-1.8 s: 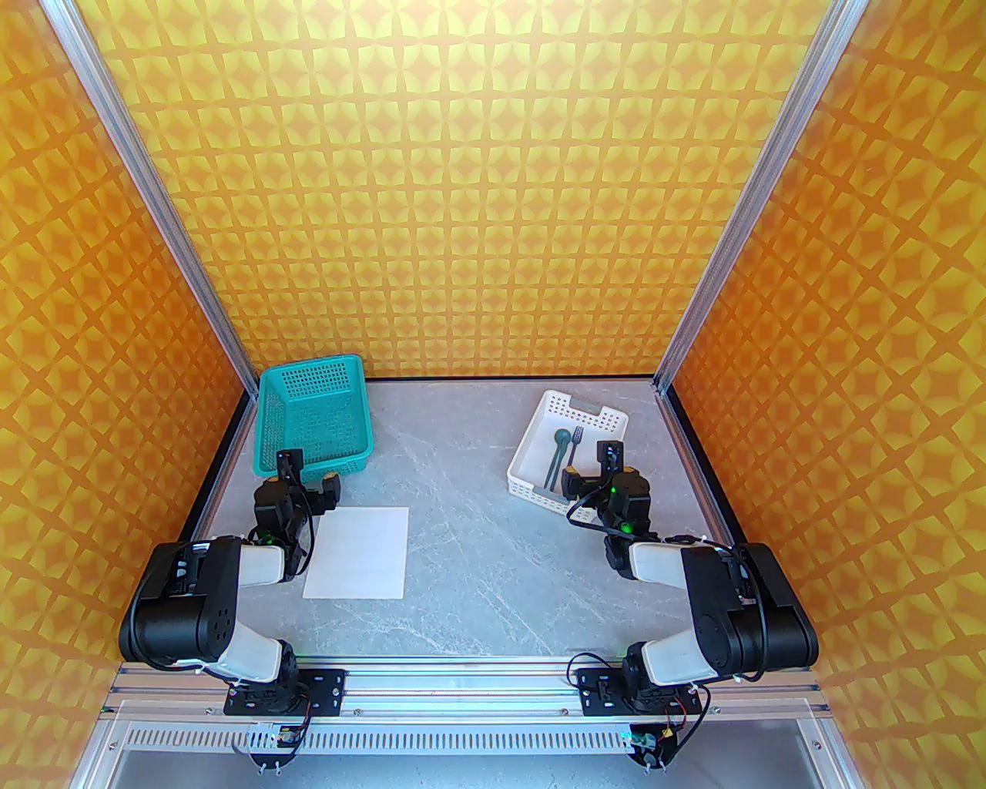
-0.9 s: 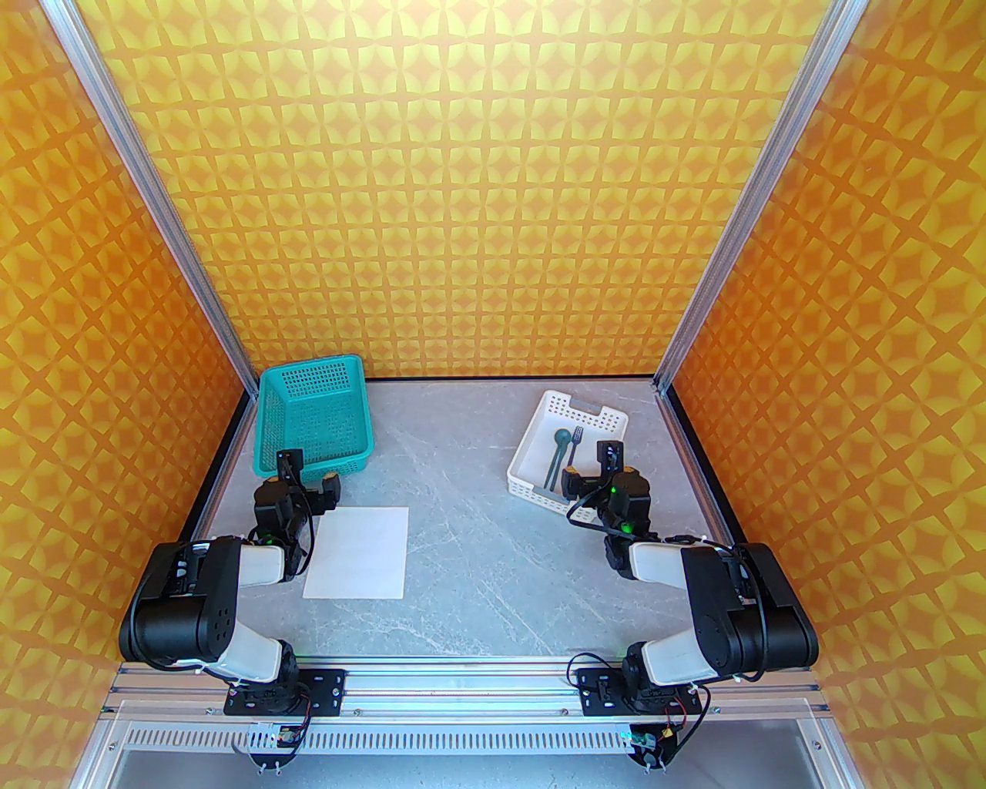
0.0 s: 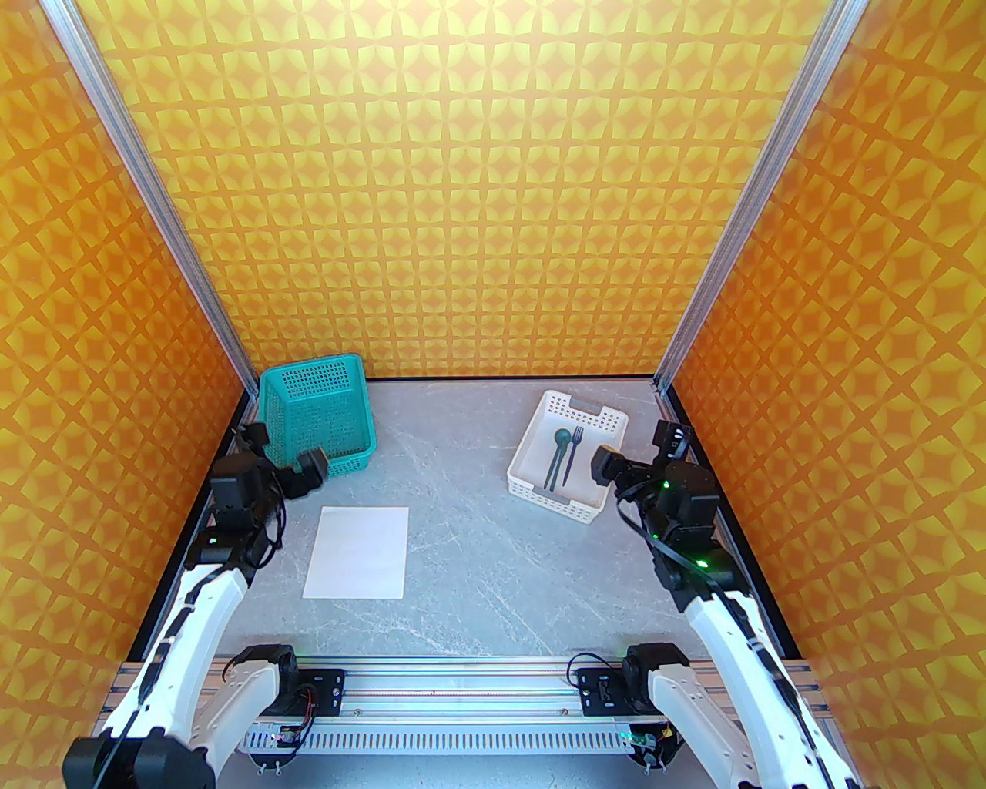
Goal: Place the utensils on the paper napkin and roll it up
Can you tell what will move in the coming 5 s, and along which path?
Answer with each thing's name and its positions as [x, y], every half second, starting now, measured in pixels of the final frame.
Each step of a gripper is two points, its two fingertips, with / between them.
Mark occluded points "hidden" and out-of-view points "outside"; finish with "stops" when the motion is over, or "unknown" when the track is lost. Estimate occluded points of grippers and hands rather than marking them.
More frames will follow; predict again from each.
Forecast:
white paper napkin: [359, 552] [359, 552] [359, 552] [376, 554] [394, 556] stops
left gripper: [260, 436]/[319, 456] [353, 493]/[399, 522] [379, 512]/[416, 542] [408, 513]/[442, 547] [437, 514]/[467, 551] [458, 512]/[488, 551] [430, 505]/[464, 540] [336, 498]/[379, 527] [331, 542]/[368, 559] [338, 546]/[370, 560] [345, 549]/[371, 561]
right gripper: [601, 453]/[661, 438] [587, 492]/[641, 469] [587, 498]/[639, 473] [588, 500]/[641, 475] [590, 502]/[642, 477] [590, 502]/[642, 478] [576, 504]/[625, 477] [525, 524]/[561, 488] [459, 575]/[470, 533] [449, 577]/[456, 549] [439, 579]/[442, 564]

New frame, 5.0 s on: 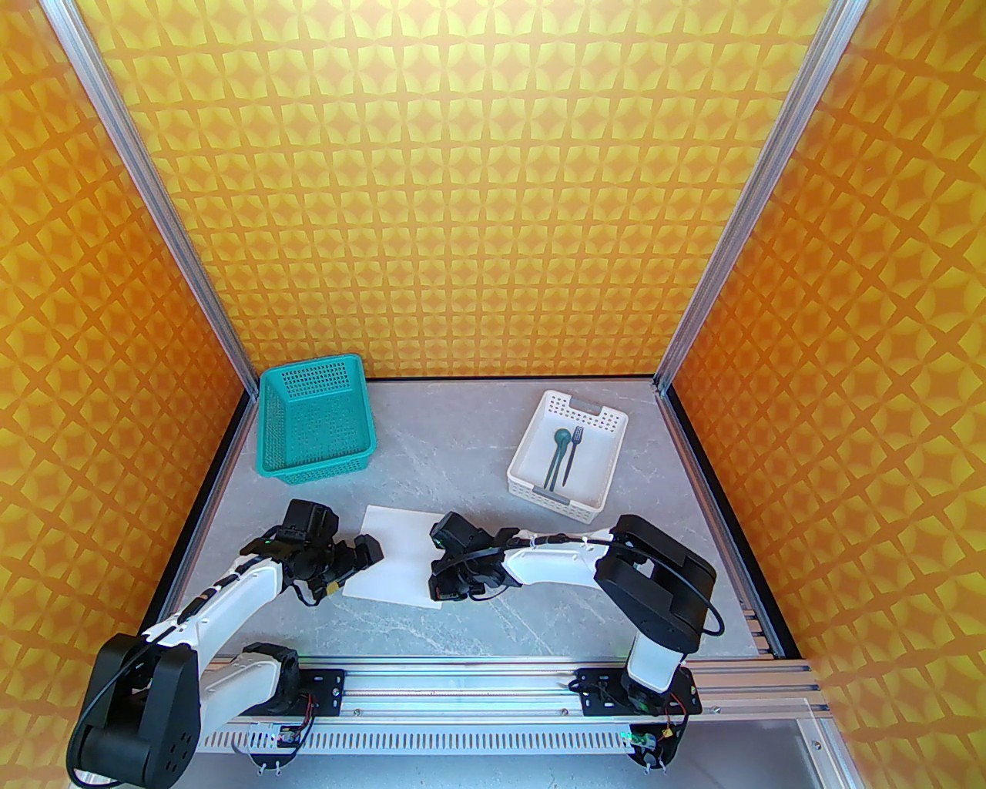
white paper napkin: [401, 556] [413, 554] [437, 550] [446, 552] stops
left gripper: [345, 549]/[371, 561] [346, 549]/[373, 561] [354, 546]/[380, 558] [368, 536]/[397, 548] [377, 530]/[405, 543] [371, 516]/[406, 532] [334, 487]/[380, 509] [308, 469]/[360, 493] stops
right gripper: [439, 579]/[442, 564] [452, 578]/[455, 563] [474, 574]/[477, 559] [482, 577]/[486, 560] [484, 577]/[490, 558] [513, 541]/[531, 509] [549, 479]/[569, 459] [565, 453]/[582, 447] [565, 453]/[581, 448] [564, 456]/[579, 455] [569, 459]/[578, 458]

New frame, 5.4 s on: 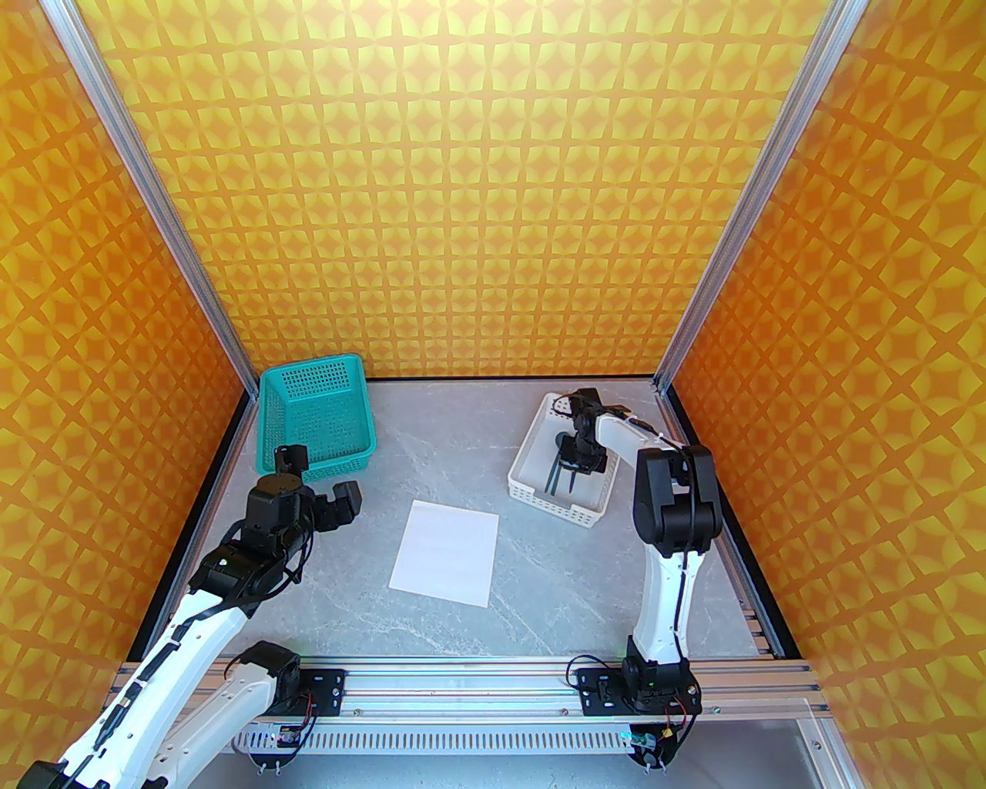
dark teal fork: [575, 462] [580, 453] [561, 462] [521, 490] [477, 523] [441, 549] stops
right gripper: [573, 461]/[578, 461] [577, 452]/[583, 452] [557, 459]/[564, 459] [518, 487]/[523, 486] [474, 522]/[479, 520] [438, 549]/[442, 546] [434, 547]/[438, 544] stops

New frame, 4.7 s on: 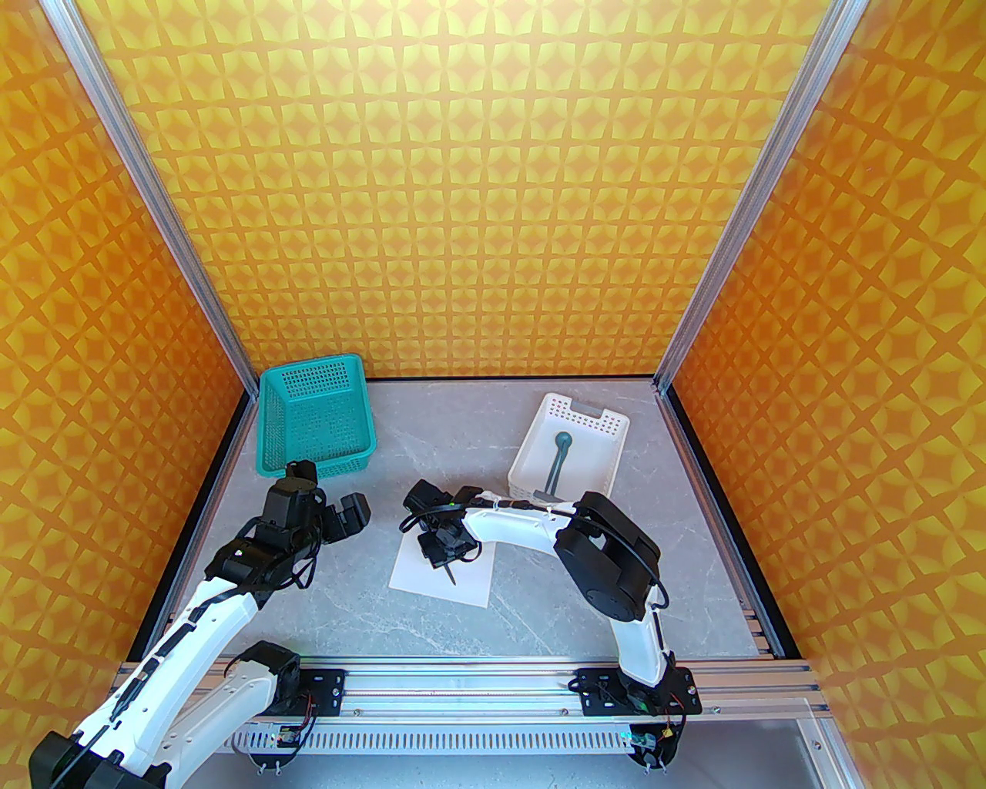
left gripper: [317, 490]/[367, 513] [315, 485]/[363, 507] [304, 476]/[357, 497] [288, 480]/[339, 485] [277, 484]/[327, 483] [278, 481]/[329, 487] stops
right gripper: [430, 549]/[441, 542] [434, 539]/[447, 528] [456, 509]/[471, 495] [511, 477]/[528, 464] [556, 462]/[572, 456] stops

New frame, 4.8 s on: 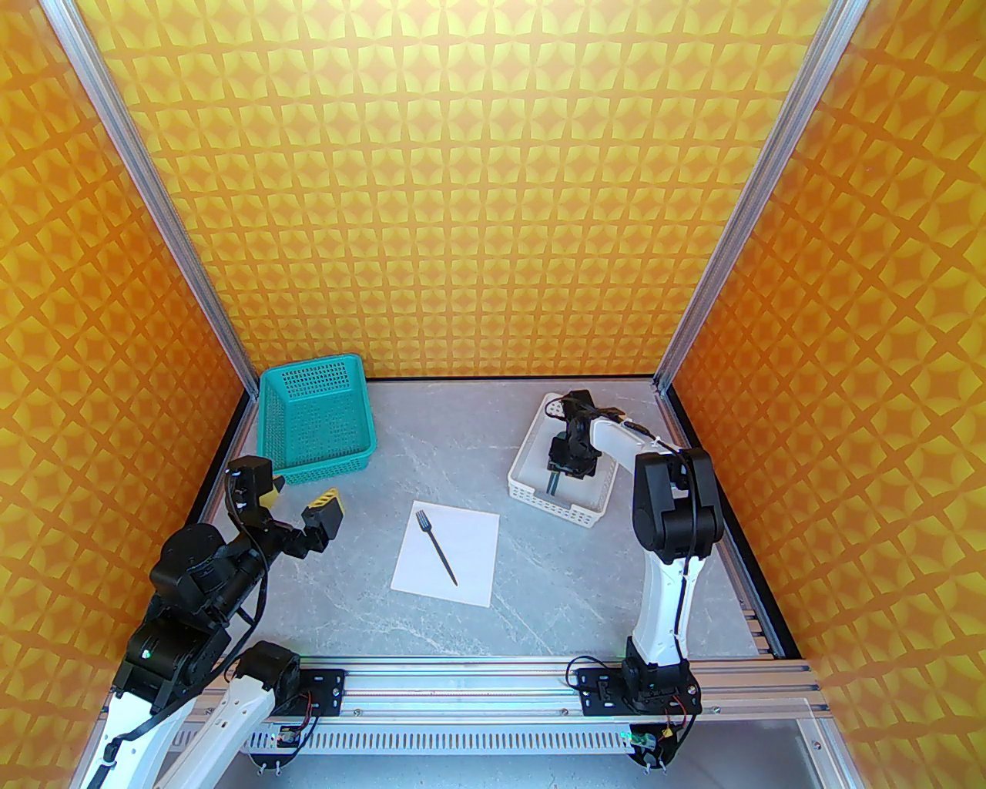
left gripper: [283, 481]/[334, 492] [283, 481]/[334, 492] [283, 481]/[334, 492] [283, 481]/[334, 492] [283, 481]/[334, 492] [283, 481]/[334, 492] [284, 481]/[335, 492] [286, 481]/[336, 492] [287, 481]/[337, 492] [291, 480]/[341, 491] [303, 479]/[351, 490]

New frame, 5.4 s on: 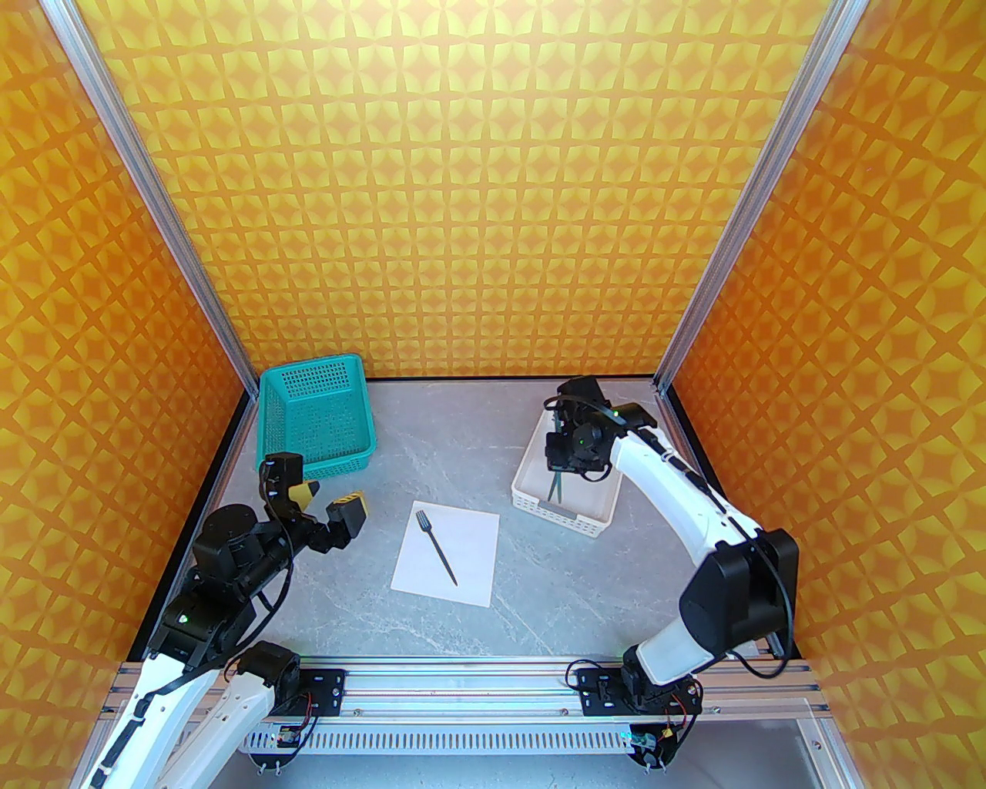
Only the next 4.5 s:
dark teal knife: [558, 465] [520, 488] [478, 510] [457, 536] [453, 546] [446, 545] stops
left gripper: [319, 484]/[362, 495] [334, 492]/[373, 513] [339, 493]/[380, 533] [356, 516]/[387, 555] stops
right gripper: [555, 461]/[561, 461] [517, 485]/[523, 484] [475, 509]/[481, 505] [454, 535]/[460, 532] [448, 544]/[454, 541] [442, 544]/[448, 541] [440, 544]/[447, 541] [439, 543]/[448, 538] [439, 536]/[450, 528] [448, 515]/[461, 504]

